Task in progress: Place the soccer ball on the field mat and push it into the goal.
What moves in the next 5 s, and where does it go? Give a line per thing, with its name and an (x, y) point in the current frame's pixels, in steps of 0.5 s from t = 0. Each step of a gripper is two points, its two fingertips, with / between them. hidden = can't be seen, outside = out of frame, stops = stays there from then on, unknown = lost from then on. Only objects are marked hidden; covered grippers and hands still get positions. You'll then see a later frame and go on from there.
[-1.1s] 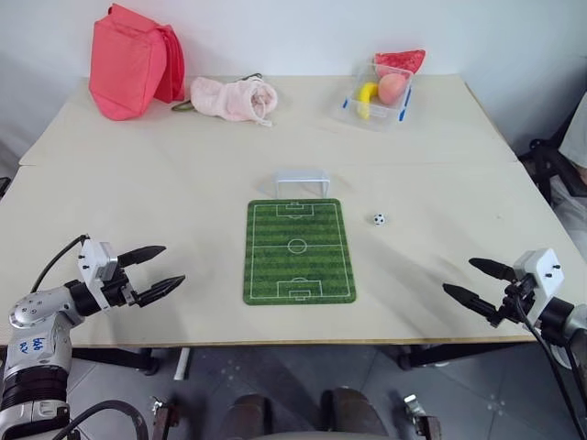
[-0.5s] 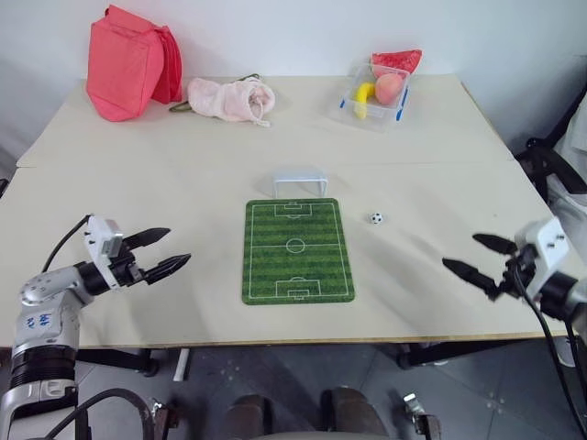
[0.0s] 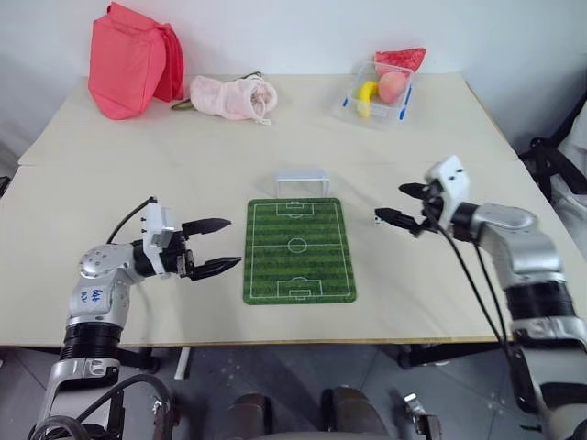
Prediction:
small soccer ball: (379, 218) (379, 219) (362, 231) (297, 280) (291, 289) (295, 293) (296, 291) hidden (301, 274) (309, 229) (317, 183)
left gripper: (231, 222)/(242, 258) (239, 226)/(247, 264) (237, 232)/(245, 271) (229, 252)/(233, 291) (216, 245)/(221, 283) (216, 245)/(221, 284) (216, 243)/(222, 283) (216, 242)/(223, 281) (214, 238)/(222, 274) (209, 225)/(222, 256) (204, 212)/(223, 237)
right gripper: (398, 188)/(374, 211) (382, 204)/(366, 221) (355, 224)/(350, 235) (289, 273)/(286, 288) (282, 281)/(280, 298) (286, 276)/(283, 300) (283, 275)/(281, 296) (281, 287)/(280, 297) (306, 290)/(303, 297) (357, 259)/(348, 273) (408, 228)/(393, 249)

